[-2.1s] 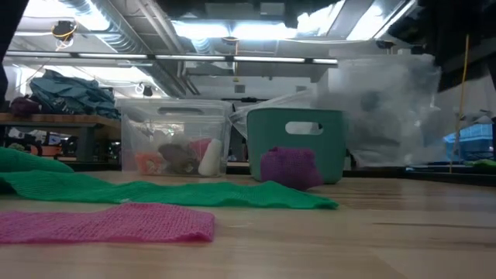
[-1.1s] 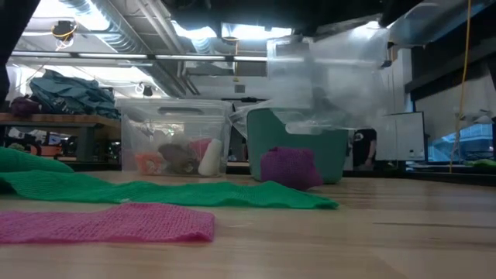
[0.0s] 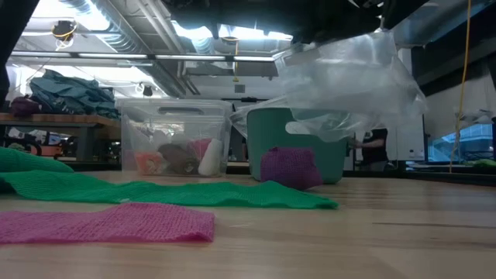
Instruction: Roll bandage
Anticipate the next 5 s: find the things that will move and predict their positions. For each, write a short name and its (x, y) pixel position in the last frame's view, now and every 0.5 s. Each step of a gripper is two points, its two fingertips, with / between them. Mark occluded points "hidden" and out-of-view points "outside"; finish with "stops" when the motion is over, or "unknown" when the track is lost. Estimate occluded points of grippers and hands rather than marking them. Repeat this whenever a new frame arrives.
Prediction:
clear plastic zip bag: (349, 85) (346, 83) (342, 80) (345, 79) (349, 79) (354, 81) (361, 85) (381, 86) (398, 86) (404, 85) (408, 83)
robot's left gripper: (373, 25)/(374, 24) (374, 23)/(380, 16) (373, 20)/(380, 12) (376, 18)/(377, 17) (376, 18)/(377, 16) (375, 22)/(376, 21) (374, 27)/(375, 26) (373, 32)/(375, 30) (373, 31)/(375, 29) stops
robot's right gripper: (388, 23)/(388, 23) (390, 22)/(390, 23) (385, 17)/(385, 17) (387, 18)/(387, 18) (390, 16)/(390, 16) (394, 21)/(394, 22) (406, 32)/(406, 32) (433, 40)/(433, 40) (448, 39)/(448, 39) (452, 38)/(452, 38) (454, 37)/(454, 37)

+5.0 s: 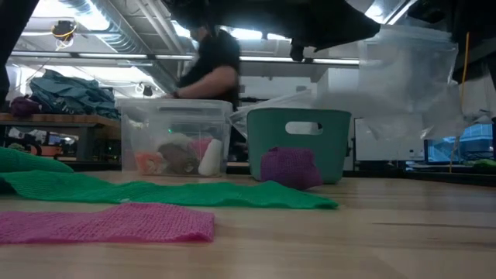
clear plastic zip bag: (408, 83) (383, 81) (377, 87) (365, 81) (375, 84) (385, 88) (394, 91) (409, 86) (396, 60) (325, 36) (284, 32)
robot's left gripper: (373, 29)/(376, 26) (372, 9)/outside (365, 14)/(374, 2) (363, 27)/(372, 17) (363, 35)/(372, 26) (362, 31)/(371, 22) (359, 55)/(368, 47) (353, 78)/(361, 72) (351, 55)/(351, 55) (290, 29)/(290, 29) (238, 13)/(238, 13)
robot's right gripper: (454, 37)/(454, 37) (428, 28)/(428, 28) (423, 36)/(423, 36) (414, 30)/(414, 30) (418, 29)/(418, 29) (419, 29)/(418, 29) (418, 28)/(417, 28) (408, 19)/(408, 19) outside outside outside

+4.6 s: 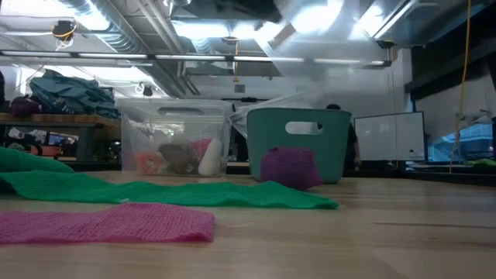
clear plastic zip bag: (308, 31) (278, 32) (254, 33) (252, 33) (251, 33) (253, 31) (256, 30) (257, 30) stops
robot's left gripper: (279, 22)/(279, 22) (231, 12)/(231, 12) (222, 8)/(222, 8) (220, 10)/(220, 10) (221, 10)/(221, 10) (223, 7)/(223, 7) (224, 6)/(224, 6) (223, 7)/(223, 7) (224, 6)/(224, 6) (229, 6)/(229, 6) (229, 6)/(229, 6)
robot's right gripper: outside outside (342, 81)/(334, 83) (372, 84)/(364, 87) (371, 66)/(364, 73) (367, 100)/(361, 106) (344, 115)/(341, 121) (356, 131)/(349, 136) (347, 134)/(334, 146) (343, 120)/(335, 138) (334, 108)/(328, 130)

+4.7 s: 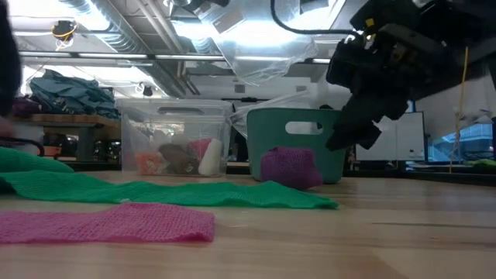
clear plastic zip bag: (260, 29) (261, 31) (261, 32) (262, 33) (263, 33) (264, 33) (263, 34) (245, 42) (230, 47) (217, 51) (205, 27)
purple bandage roll: (291, 168) (291, 168) (291, 168) (289, 168) (284, 167) (271, 163) (248, 117) (253, 22) (252, 0) (245, 0) (245, 29)
robot's left gripper: (229, 6)/(229, 6) (229, 7)/(229, 7) (229, 15)/(229, 15) (229, 18)/(229, 18) (231, 16)/(231, 16) (230, 16)/(230, 16) (230, 17)/(230, 17) (217, 22)/(217, 22) (209, 25)/(209, 25) (219, 14)/(219, 14) (222, 7)/(222, 7)
robot's right gripper: (339, 119)/(332, 139) (340, 106)/(332, 130) (337, 128)/(334, 148) (326, 137)/(325, 156) (308, 145)/(308, 165) (272, 154)/(275, 168) (258, 108)/(257, 111) outside outside outside (244, 27)/(244, 29)

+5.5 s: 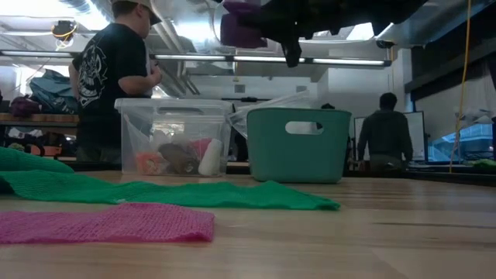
clear plastic zip bag: (196, 14) (198, 4) (210, 2) (220, 2) (219, 2) (231, 3) (264, 4) (301, 6) (314, 14) (324, 16) (323, 18)
purple bandage roll: (243, 25) hidden hidden hidden hidden hidden hidden (315, 15) (319, 29) (340, 28) (339, 32)
robot's left gripper: (225, 1)/(225, 1) outside outside outside outside outside outside outside outside outside outside
robot's right gripper: (242, 23)/(242, 25) outside outside outside outside outside outside outside outside outside outside

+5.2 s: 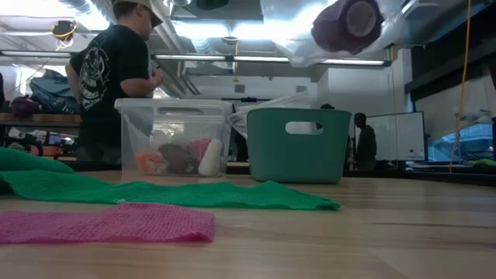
clear plastic zip bag: (332, 16) (325, 16) (325, 16) (302, 8) (325, 13) (351, 16) (358, 11) (365, 5) (369, 3) (372, 2) (374, 2)
purple bandage roll: (347, 25) (339, 29) (332, 32) (310, 18) (339, 25) (367, 27) (370, 18) (374, 9) (376, 5) stops

